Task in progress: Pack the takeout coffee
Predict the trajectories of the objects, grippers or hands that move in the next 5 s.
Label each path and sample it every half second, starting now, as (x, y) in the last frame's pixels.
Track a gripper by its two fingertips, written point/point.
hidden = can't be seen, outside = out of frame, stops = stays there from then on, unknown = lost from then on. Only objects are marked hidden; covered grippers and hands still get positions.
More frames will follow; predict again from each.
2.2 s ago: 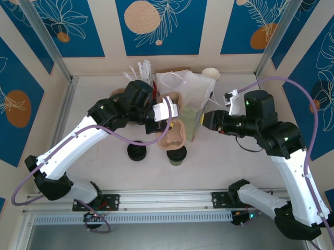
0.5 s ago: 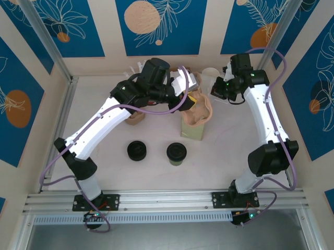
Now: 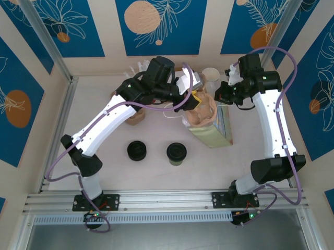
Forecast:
brown pulp cup carrier: (199, 104) (202, 109) (202, 114) (202, 116) (200, 117) (199, 118) (201, 117) (204, 116) (208, 113) (209, 110) (208, 108)
green patterned paper bag: (209, 118) (205, 122) (208, 125) (207, 126) (204, 128) (201, 131) (206, 131) (212, 130) (213, 127) (213, 123) (211, 120)
robot's left gripper: (197, 96)/(200, 101) (198, 103)/(201, 108) (200, 108)/(202, 113) (200, 115)/(202, 119) (200, 112)/(202, 117) (198, 114)/(199, 118) (200, 114)/(201, 119) (202, 112)/(204, 116) (205, 109)/(207, 113) (205, 107)/(208, 110) (204, 105)/(207, 108)
robot's right gripper: (216, 99)/(216, 99) (215, 104)/(215, 105) (216, 107)/(216, 107) (216, 107)/(216, 107) (213, 113)/(213, 113) (211, 116)/(211, 116) (212, 111)/(218, 112) (216, 106)/(225, 108) (219, 105)/(226, 107) (231, 104)/(240, 108) (229, 119)/(236, 122)

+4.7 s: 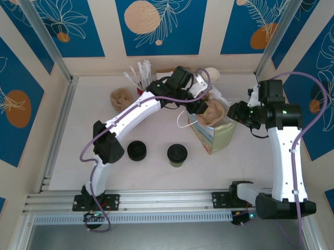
brown pulp cup carrier: (209, 109) (208, 107) (208, 101) (207, 106) (206, 110) (205, 113) (205, 115) (204, 117) (204, 119) stops
green patterned paper bag: (212, 121) (210, 119) (206, 120) (206, 120) (206, 121) (206, 121) (207, 122) (207, 123) (208, 123) stops
robot's left gripper: (204, 106)/(207, 109) (204, 104)/(207, 107) (203, 101)/(207, 103) (203, 104)/(207, 107) (201, 107)/(205, 111) (202, 110)/(205, 114) (203, 115)/(206, 119) (203, 120)/(206, 123) (202, 122)/(205, 126) (203, 125)/(206, 128) (205, 124)/(208, 129)
robot's right gripper: (231, 114)/(239, 117) (229, 119)/(235, 122) (224, 122)/(226, 124) (223, 121)/(225, 122) (223, 121)/(224, 122) (220, 124)/(221, 124) (218, 125)/(219, 125) (218, 124)/(219, 125) (218, 126)/(219, 126) (215, 126)/(216, 127) (215, 126)/(215, 126)

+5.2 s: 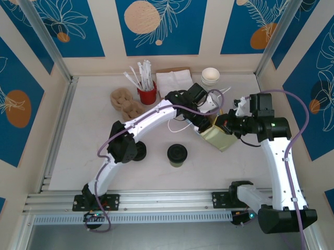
brown pulp cup carrier: (206, 119) (206, 118) (205, 119) (196, 122) (193, 125) (194, 127) (194, 127) (194, 127) (195, 128) (194, 131) (198, 131)
green patterned paper bag: (211, 122) (210, 123) (210, 123) (199, 124) (198, 123) (199, 122) (199, 122) (199, 122) (198, 122) (196, 123) (201, 124)
robot's left gripper: (204, 123)/(208, 127) (201, 123)/(204, 127) (200, 121)/(207, 130) (200, 102)/(209, 115) (195, 99)/(207, 110) (173, 94)/(187, 107) (152, 99)/(169, 109) (137, 103)/(156, 110) (141, 107)/(159, 113) (141, 110)/(159, 114) (141, 112)/(158, 115)
robot's right gripper: (214, 123)/(214, 123) (214, 122)/(214, 122) (216, 121)/(216, 121) (216, 123)/(216, 123) (216, 123)/(218, 127) (231, 107)/(237, 113) (214, 90)/(223, 93) (200, 95)/(211, 95) (195, 95)/(205, 94) (202, 96)/(202, 96) (210, 100)/(211, 100)

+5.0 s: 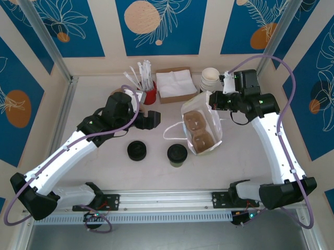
brown pulp cup carrier: (198, 131) (203, 125) (206, 128) (210, 132) (210, 131) (210, 132) (209, 134) (208, 134) stops
green patterned paper bag: (201, 124) (203, 121) (206, 124) (208, 129) (209, 127) (209, 127) (208, 129) (207, 129) stops
robot's left gripper: (141, 112)/(158, 115) (154, 93)/(170, 96) (195, 95)/(210, 100) (206, 112)/(217, 115) (211, 127)/(219, 129) (205, 130)/(213, 132) (202, 127)/(213, 128) (201, 124)/(213, 125) (200, 128)/(211, 129) (201, 131)/(210, 133) (199, 136)/(207, 138)
robot's right gripper: (211, 100)/(211, 100) (218, 96)/(218, 96) (228, 102)/(228, 102) (228, 105)/(228, 105) (227, 105)/(227, 105) (228, 105)/(228, 105) (225, 112)/(225, 112) (223, 111)/(223, 111) (221, 111)/(221, 111) (222, 111)/(222, 111) (225, 110)/(225, 110)

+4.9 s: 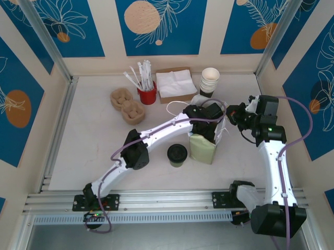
brown pulp cup carrier: (206, 135) hidden hidden hidden hidden hidden hidden (210, 127) (201, 127) (208, 128) (208, 130)
green patterned paper bag: (206, 130) (206, 131) (207, 132) (207, 133) (207, 133) (207, 130) (208, 127) (209, 123) (207, 123) (207, 125) (206, 126)
robot's left gripper: (199, 135)/(207, 137) (199, 137)/(208, 139) (201, 139)/(209, 140) (202, 141)/(209, 142) (202, 141)/(209, 142) (203, 134)/(212, 136) (208, 115)/(219, 116) (171, 80)/(185, 81) (142, 94)/(158, 96) (162, 94)/(175, 98) (201, 109)/(211, 113)
robot's right gripper: (224, 110)/(225, 110) (226, 111)/(226, 111) (228, 113)/(228, 113) (228, 113)/(228, 113) (228, 113)/(228, 113) (229, 114)/(229, 114) (229, 113)/(229, 113) (229, 103)/(229, 103) (221, 102)/(221, 102) (221, 105)/(222, 105) (223, 106)/(223, 106)

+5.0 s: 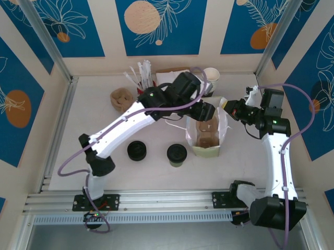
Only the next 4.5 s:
brown pulp cup carrier: (208, 130) (206, 133) (206, 135) hidden hidden hidden hidden (207, 130) (204, 128) (201, 125)
green patterned paper bag: (206, 126) (206, 130) (205, 132) (206, 134) (207, 134) (208, 135) (209, 134) (205, 128) (202, 124) (199, 121)
robot's left gripper: (202, 109)/(212, 113) (206, 123)/(215, 125) (202, 130)/(210, 131) (201, 135)/(209, 136) (204, 137)/(212, 139) (207, 139)/(215, 141) (207, 138)/(216, 140) (197, 128)/(208, 132) (199, 123)/(211, 126) (207, 114)/(218, 115)
robot's right gripper: (223, 106)/(223, 106) (225, 107)/(225, 107) (224, 109)/(224, 109) (224, 110)/(224, 110) (225, 111)/(225, 111) (225, 113)/(225, 113) (225, 112)/(225, 112) (227, 109)/(227, 110) (227, 104)/(227, 105) (225, 99)/(225, 99)

